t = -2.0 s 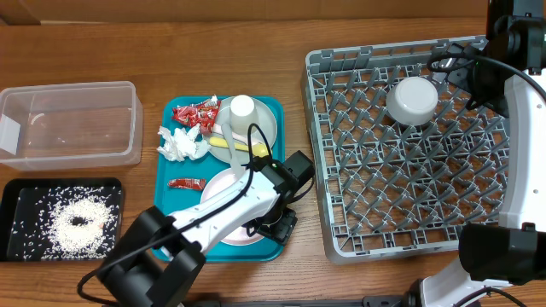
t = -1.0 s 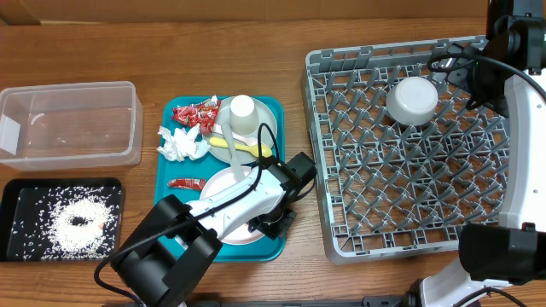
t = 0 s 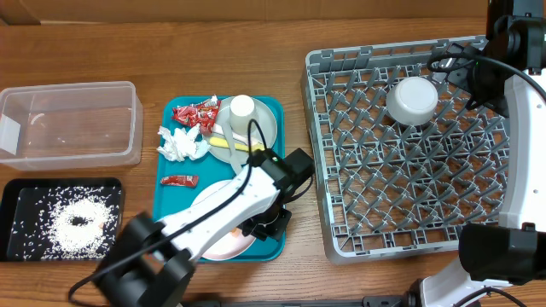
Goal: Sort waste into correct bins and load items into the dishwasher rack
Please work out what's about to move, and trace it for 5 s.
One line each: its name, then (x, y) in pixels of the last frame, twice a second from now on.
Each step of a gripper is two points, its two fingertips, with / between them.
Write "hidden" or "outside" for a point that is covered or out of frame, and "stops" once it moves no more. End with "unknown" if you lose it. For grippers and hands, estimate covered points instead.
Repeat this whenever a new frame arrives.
pink plate: (223, 220) (208, 224) (159, 220) (119, 212) (96, 196) (76, 183) (63, 180) (96, 183) (173, 197) (214, 209) (225, 216)
orange food cube: (230, 228) hidden hidden (108, 231) (91, 216) (82, 203) (83, 226) (87, 230) stops
gray plastic knife: (232, 152) (232, 151) (233, 150) (233, 150) (233, 150) (233, 150) (233, 150) (233, 150) (233, 150) (233, 146) (235, 140)
robot's left gripper: (257, 236)/(257, 236) (252, 235)/(252, 235) (197, 212)/(197, 212) (153, 186)/(153, 186) (111, 175)/(111, 174) (88, 158)/(88, 158) (65, 163)/(65, 163) (97, 152)/(97, 152) (211, 190)/(211, 190) (249, 206)/(249, 206) (252, 217)/(264, 218)

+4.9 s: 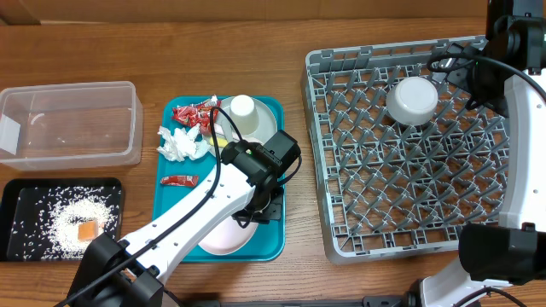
pink plate: (224, 216) (227, 216) (228, 216) (228, 216) (228, 216) (228, 216) (228, 216) (218, 218) (206, 217) (261, 138) (390, 57)
robot's left gripper: (256, 216)/(260, 217) (236, 215)/(268, 219) (152, 190)/(203, 171) (74, 214)/(115, 172) (63, 223)/(100, 177) stops
robot's right gripper: (443, 78)/(491, 100) (443, 78)/(491, 100) (438, 71)/(484, 94) (349, 85)/(386, 97) (237, 160)/(274, 146) (246, 186)/(271, 179) (244, 206)/(266, 201) (256, 209)/(256, 209) (247, 202)/(247, 202) (322, 125)/(322, 125) (436, 70)/(436, 70)

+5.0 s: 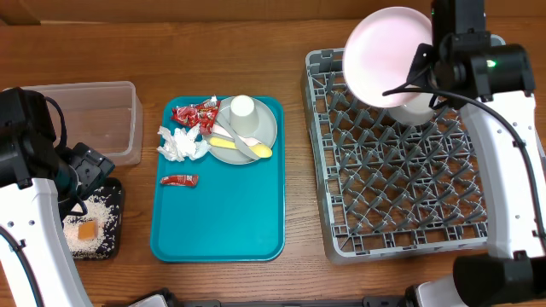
pink plate: (390, 57) (389, 60) (388, 64) (385, 69) (383, 80) (382, 90) stops
robot's left gripper: (63, 223)/(100, 177) (63, 223)/(100, 177) (63, 223)/(100, 177) (63, 222)/(100, 177) (63, 223)/(100, 177) (63, 222)/(100, 177) (63, 222)/(100, 177) (63, 222)/(100, 177) (63, 205)/(97, 159) (136, 159)/(177, 131) (168, 165)/(200, 132)
robot's right gripper: (436, 70)/(436, 70) (443, 71)/(443, 71) (431, 75)/(431, 75) (419, 74)/(420, 74) (418, 80)/(419, 80) (375, 75)/(420, 76) (312, 45)/(359, 47) (410, 44)/(463, 57) (428, 43)/(481, 58) stops

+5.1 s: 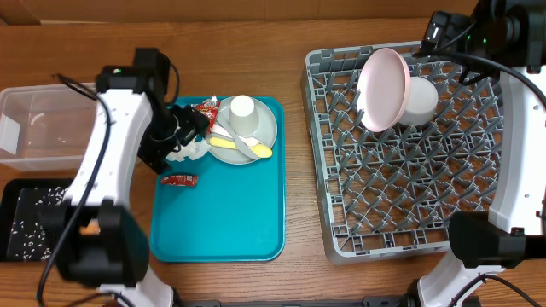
small red sachet: (179, 181) (179, 181) (179, 181) (179, 181) (180, 179) (179, 175) (131, 130) (73, 130) (50, 146) stops
robot's left gripper: (173, 169)/(203, 137) (171, 177)/(199, 149) (169, 197)/(197, 170) (175, 191)/(193, 172) (185, 182)/(186, 181) (183, 190)/(184, 189) (158, 112)/(158, 112) (38, 132)/(67, 94) (112, 125)/(148, 96) (170, 155)/(191, 121) (181, 161)/(191, 126)

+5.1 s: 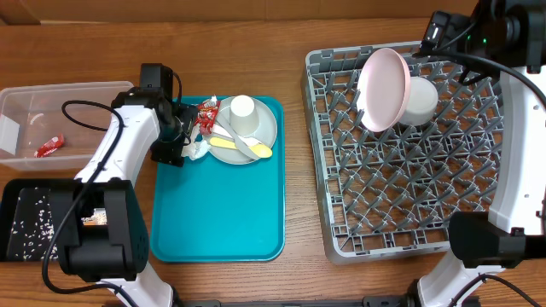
crumpled white napkin: (183, 143) (185, 145) (183, 143) (150, 94) (65, 123) (77, 137) stops
crumpled red wrapper: (197, 114) (197, 114) (197, 114) (197, 114) (197, 114) (197, 114) (197, 114) (197, 115) (193, 119) (184, 126) (171, 80)
robot's left gripper: (180, 158)/(190, 123) (184, 155)/(190, 136) (185, 145)/(186, 145) (154, 84)/(154, 83) (40, 125)/(62, 83) (126, 101)/(156, 68) (176, 116)/(200, 83) (188, 128)/(207, 98) (191, 123)/(198, 111) (189, 125)/(190, 125) (170, 76)/(170, 76)

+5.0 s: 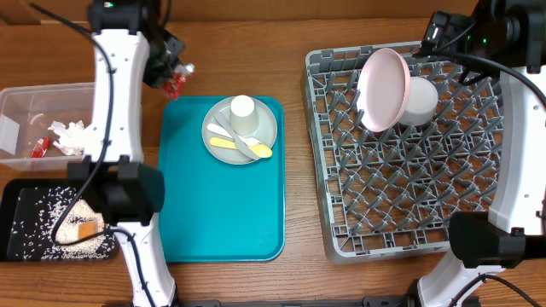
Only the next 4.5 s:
crumpled red wrapper: (171, 80) (77, 90) hidden (48, 125) hidden (48, 125) stops
robot's left gripper: (170, 76)/(170, 76) (64, 89)/(69, 81) (56, 121)/(87, 86) (75, 107)/(112, 70) (87, 180)/(125, 139) (42, 220)/(59, 168) stops
robot's right gripper: (428, 43)/(481, 58) (428, 43)/(481, 58) (428, 43)/(481, 58) (428, 43)/(481, 58) (428, 43)/(481, 58) (428, 43)/(481, 58) (413, 38)/(463, 54) (318, 43)/(360, 47) (221, 91)/(262, 79) (225, 109)/(262, 99)

